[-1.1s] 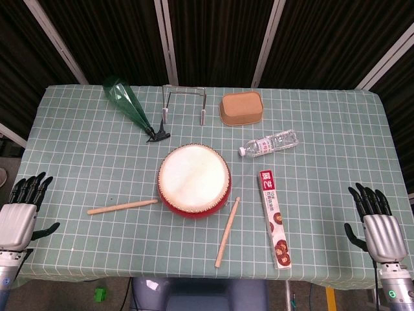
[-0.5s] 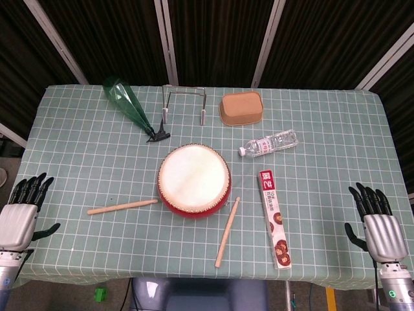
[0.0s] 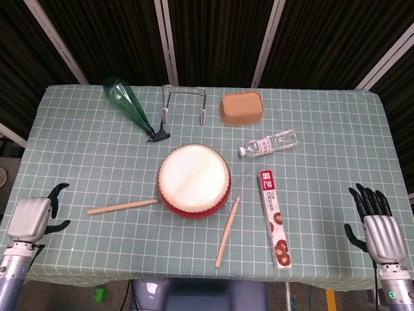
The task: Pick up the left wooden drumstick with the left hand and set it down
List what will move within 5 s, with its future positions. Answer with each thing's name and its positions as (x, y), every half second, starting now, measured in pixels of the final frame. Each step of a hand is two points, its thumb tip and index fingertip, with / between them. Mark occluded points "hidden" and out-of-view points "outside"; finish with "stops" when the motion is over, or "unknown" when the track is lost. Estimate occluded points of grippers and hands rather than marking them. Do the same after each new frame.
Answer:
wooden drumstick: (122, 207) (122, 207) (122, 207) (123, 206) (124, 206) (124, 200) (111, 171) (155, 154) (154, 185) (149, 190) (168, 164)
left robot hand: (69, 222)/(68, 185) (94, 213)/(94, 201) (105, 213)/(104, 203) (107, 214)/(106, 206) (107, 213)/(105, 207) (103, 206)/(101, 200) (83, 174)/(82, 167) (129, 157)/(128, 149) (130, 179)/(132, 172) (130, 179)/(129, 173) (155, 155)/(154, 146)

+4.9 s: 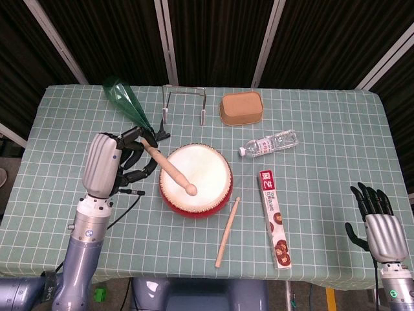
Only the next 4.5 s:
wooden drumstick: (167, 165) (173, 157) (132, 196) (148, 177) (137, 167) (138, 179) (109, 199) (102, 218) (108, 220) (109, 219)
left robot hand: (157, 155)/(155, 146) (149, 155)/(148, 147) (107, 198)/(107, 190) (132, 179)/(130, 173) (133, 165)/(133, 158) (138, 165)/(136, 159) (106, 189)/(105, 184) (89, 208)/(89, 191) (87, 216)/(88, 179) (87, 219)/(87, 174)

